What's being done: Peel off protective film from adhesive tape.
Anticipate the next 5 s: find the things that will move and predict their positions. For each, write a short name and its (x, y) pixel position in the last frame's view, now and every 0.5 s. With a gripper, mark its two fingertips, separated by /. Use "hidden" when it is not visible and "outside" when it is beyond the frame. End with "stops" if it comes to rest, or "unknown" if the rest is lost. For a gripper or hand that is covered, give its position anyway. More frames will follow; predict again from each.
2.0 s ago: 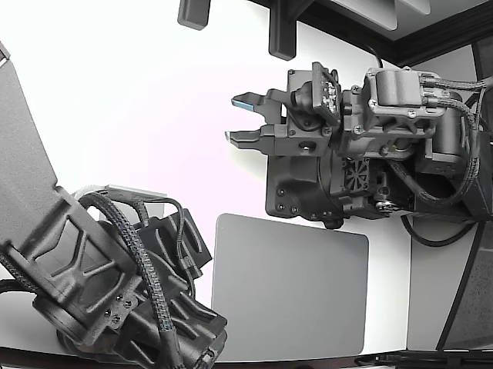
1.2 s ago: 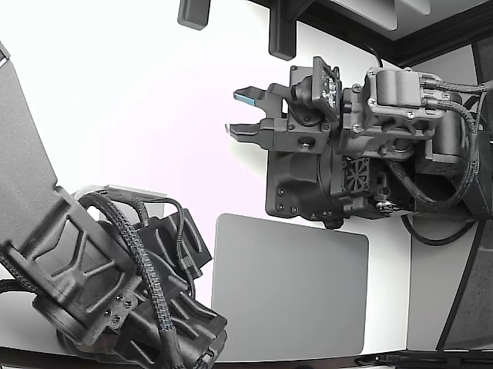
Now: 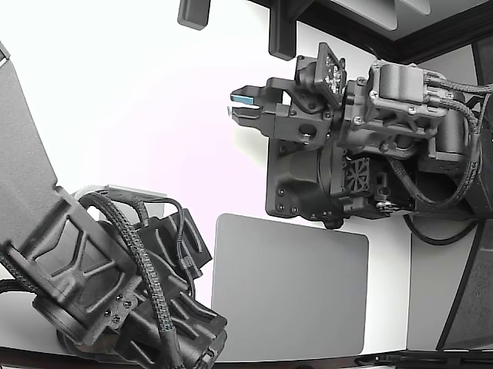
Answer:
right gripper: (231, 97)/(229, 111) (246, 109)/(246, 113) (244, 134)/(246, 138) (222, 171)/(224, 174) (207, 165)/(209, 168) (192, 164)/(194, 167) (182, 176)/(184, 179) (178, 179)/(180, 182) (173, 181)/(175, 184) stops

